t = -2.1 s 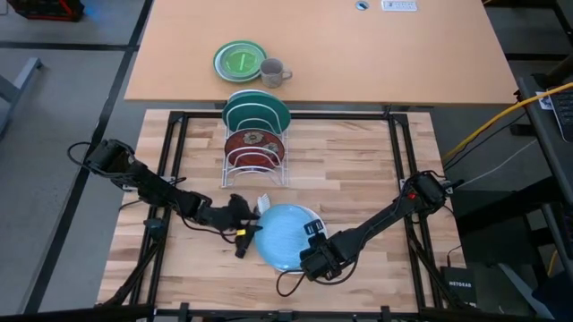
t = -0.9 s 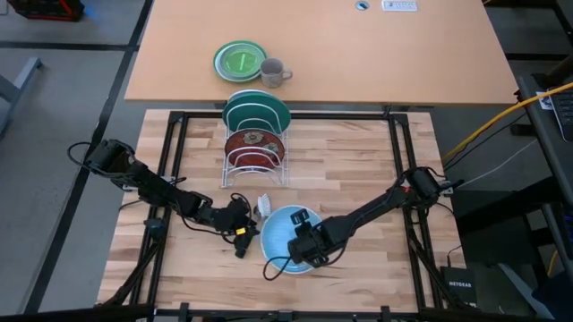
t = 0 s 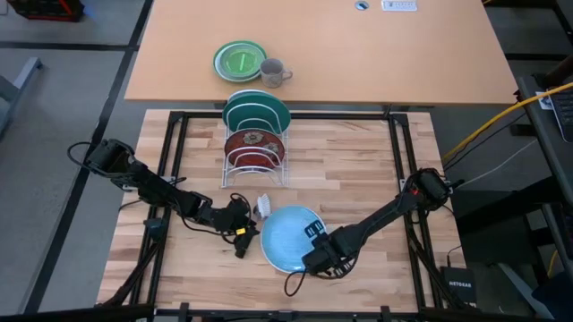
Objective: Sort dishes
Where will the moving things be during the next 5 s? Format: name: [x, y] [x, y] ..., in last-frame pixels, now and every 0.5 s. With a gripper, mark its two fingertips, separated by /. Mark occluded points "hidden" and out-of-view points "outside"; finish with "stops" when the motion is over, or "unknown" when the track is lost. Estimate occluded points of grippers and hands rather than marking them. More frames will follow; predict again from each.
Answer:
light blue plate: [293, 238] [291, 233] [290, 232] [287, 232] [287, 232] [286, 232] [285, 230] [284, 226] [282, 223] [264, 179] [246, 136]
robot's left gripper: [257, 225]/[260, 233] [258, 225]/[260, 233] [259, 225]/[261, 233] [259, 217]/[262, 223] [260, 213]/[264, 218] [259, 218]/[264, 222] [268, 226]/[271, 231] [270, 226]/[271, 227] [268, 220]/[268, 221] [258, 190]/[258, 191] [232, 138]/[233, 139]
robot's right gripper: [322, 251]/[319, 246] [314, 252]/[311, 247] [314, 251]/[311, 246] [313, 250]/[310, 245] [313, 250]/[310, 245] [312, 250]/[309, 245] [308, 245]/[305, 241] [307, 242]/[304, 237] [301, 239]/[298, 234] [300, 221]/[298, 214] [304, 180]/[303, 173]

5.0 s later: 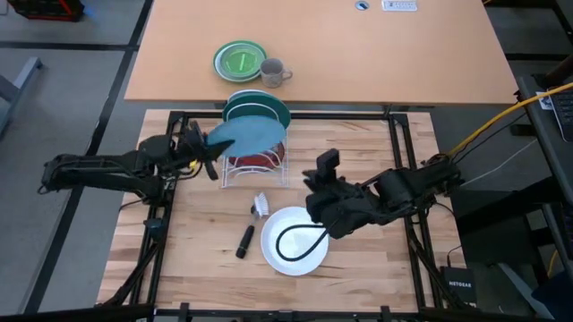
light blue plate: [246, 136] [249, 148] [251, 160] [255, 167] stops
robot's left gripper: [232, 138]/[233, 139] [234, 143]/[235, 144] [234, 156]/[235, 158] [243, 166]/[243, 167] [241, 164]/[242, 169] [235, 159]/[237, 167] [224, 149]/[228, 159] [225, 177]/[226, 185] [248, 216]/[247, 222] [259, 242]/[260, 248] [262, 256]/[262, 262]
robot's right gripper: [304, 180]/[303, 173] [305, 169]/[305, 162] [302, 157]/[302, 150] [302, 142]/[302, 135] [298, 146]/[298, 139] [299, 154]/[299, 147] [298, 159]/[297, 153] [313, 194]/[309, 189] [327, 239]/[323, 234] [320, 272]/[317, 266] [321, 264]/[318, 259]

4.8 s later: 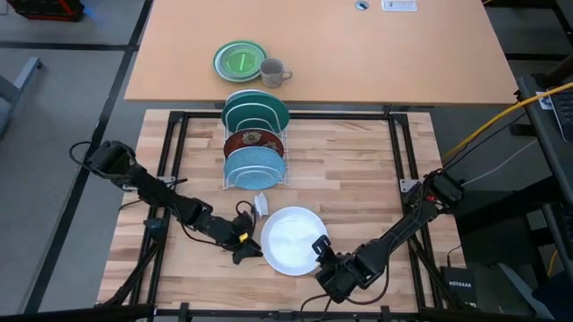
robot's right gripper: [320, 265]/[317, 260] [320, 266]/[317, 261] [317, 268]/[316, 261] [347, 224]/[350, 218] [338, 236]/[341, 231] [327, 229]/[330, 226] [324, 224]/[327, 222] [316, 229]/[318, 227] [311, 238]/[314, 236] [313, 244]/[315, 241] [314, 247]/[316, 244]

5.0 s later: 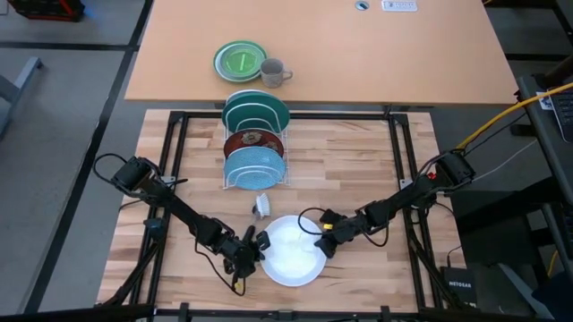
white plate: [292, 250] [291, 248] [289, 245] [288, 243] [287, 242] [284, 237] [282, 232] stops
robot's right gripper: [314, 247]/[316, 244] [315, 249]/[316, 245] [314, 247]/[315, 243] [306, 234]/[307, 230] [308, 237]/[309, 234] [304, 224]/[305, 221] [293, 219]/[294, 216] [291, 216]/[291, 213] [290, 211]/[291, 209] [287, 209]/[288, 207] [288, 206]/[288, 204]

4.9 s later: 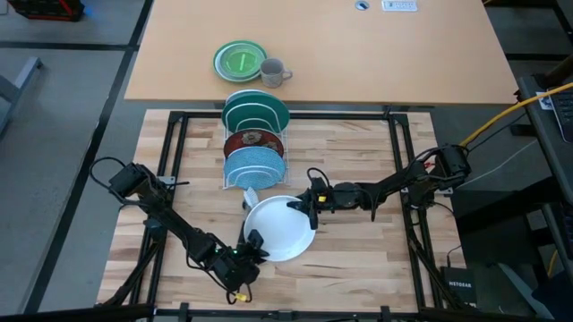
white plate: [279, 229] [280, 229] [280, 229] [276, 214] [271, 173] [267, 116] [264, 109] [258, 124] [257, 134] stops
robot's left gripper: [271, 252]/[268, 256] [264, 249]/[262, 253] [259, 256]/[258, 262] [247, 253]/[246, 260] [224, 209]/[225, 215] [215, 170]/[217, 176] [214, 156]/[217, 162] [213, 148]/[216, 153] stops
robot's right gripper: [287, 206]/[288, 204] [289, 206]/[289, 204] [288, 205]/[288, 203] [287, 199]/[287, 196] [289, 154]/[290, 151] [286, 91]/[287, 88] [276, 90]/[277, 87] [267, 106]/[267, 103] [263, 118]/[264, 115] [263, 120]/[264, 114] [262, 117]/[263, 110]

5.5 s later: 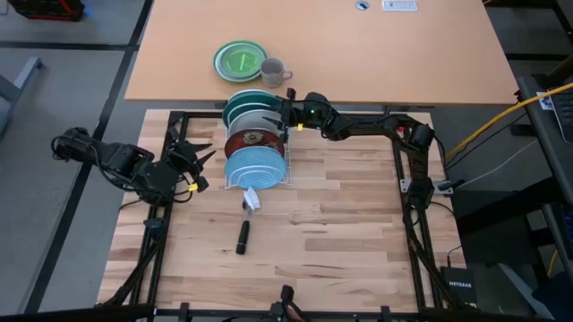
robot's left gripper: [212, 144]/[215, 149] [203, 137]/[206, 143] [180, 124]/[183, 130] [181, 142]/[182, 145] [191, 154]/[191, 155] [213, 171]/[213, 172] stops
robot's right gripper: [262, 117]/[264, 109] [257, 106]/[259, 98] [254, 96]/[254, 87] [280, 101]/[277, 93] [287, 116]/[282, 109] [304, 89]/[302, 79] [345, 101]/[344, 90] [346, 128]/[349, 119] [349, 146]/[352, 139] [351, 158]/[352, 150] [356, 168]/[356, 160]

